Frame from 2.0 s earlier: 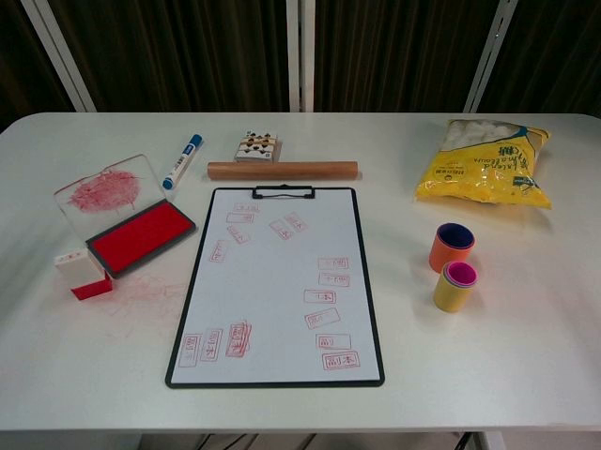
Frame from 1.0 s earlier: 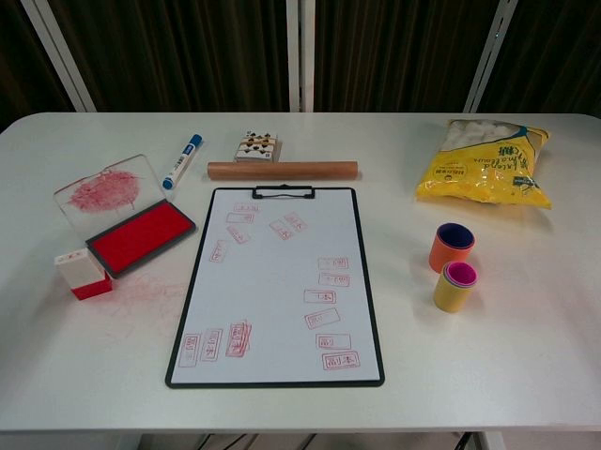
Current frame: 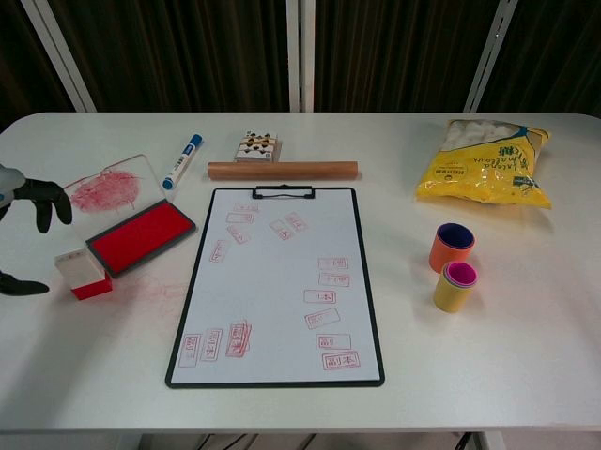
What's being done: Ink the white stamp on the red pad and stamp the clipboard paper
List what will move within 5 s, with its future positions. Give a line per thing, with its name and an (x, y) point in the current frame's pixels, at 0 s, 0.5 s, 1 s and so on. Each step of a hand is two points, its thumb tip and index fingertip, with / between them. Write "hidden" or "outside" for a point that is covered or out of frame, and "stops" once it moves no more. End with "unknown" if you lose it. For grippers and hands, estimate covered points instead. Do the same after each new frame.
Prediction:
white stamp with red base: (85, 275) (85, 275) (85, 275) (85, 275) (84, 273) (83, 272) (85, 271) (82, 272) (83, 263) (121, 235) (139, 220)
left robot hand: (49, 289)/(68, 223) (64, 296)/(92, 239) (65, 281)/(85, 244) (76, 281)/(95, 244) (80, 278)/(95, 244) (81, 276)/(90, 249) (88, 271)/(94, 249) (91, 272)/(92, 253) (94, 260)/(94, 243) (132, 232)/(130, 217) (151, 215)/(147, 202)

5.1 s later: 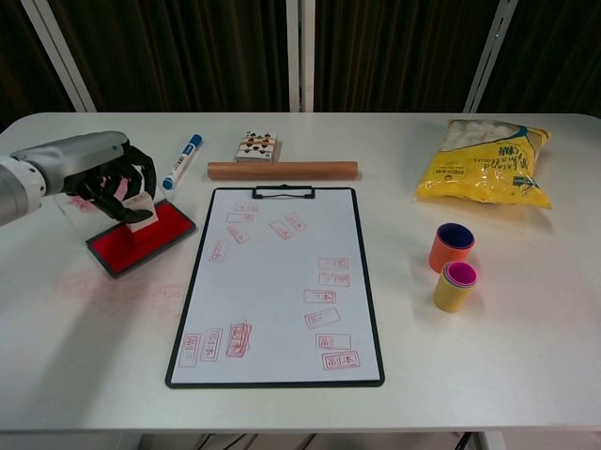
white stamp with red base: (141, 217) (142, 222) (141, 223) (172, 197) (233, 235) (238, 247) (237, 250) (237, 239) (203, 229) (113, 247) (105, 268)
left robot hand: (153, 213)/(148, 200) (154, 218)/(148, 205) (154, 219)/(148, 206) (184, 189)/(178, 176) (247, 230)/(240, 215) (252, 243)/(245, 227) (250, 247)/(244, 231) (251, 236)/(244, 220) (217, 225)/(211, 208) (127, 243)/(122, 226) (118, 264)/(112, 248)

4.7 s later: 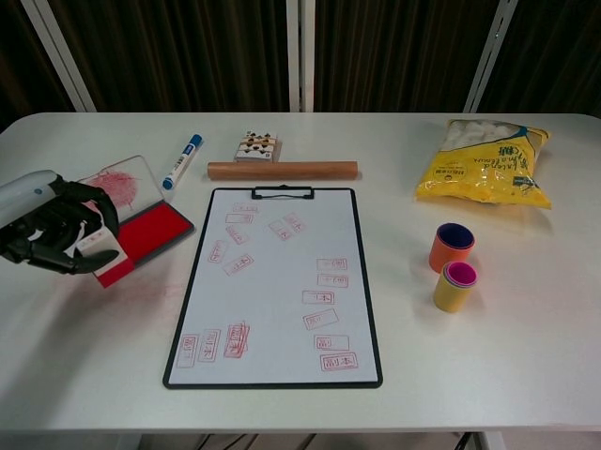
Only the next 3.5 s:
white stamp with red base: (105, 257) (105, 276) (109, 284) (109, 282) (110, 277) (112, 278) (115, 282) (117, 285)
left robot hand: (118, 253)/(113, 236) (117, 272)/(112, 256) (122, 281)/(116, 265) (122, 278)/(116, 263) (118, 273)/(121, 257) (117, 273)/(124, 253) (120, 272)/(128, 248) (117, 259)/(126, 232)

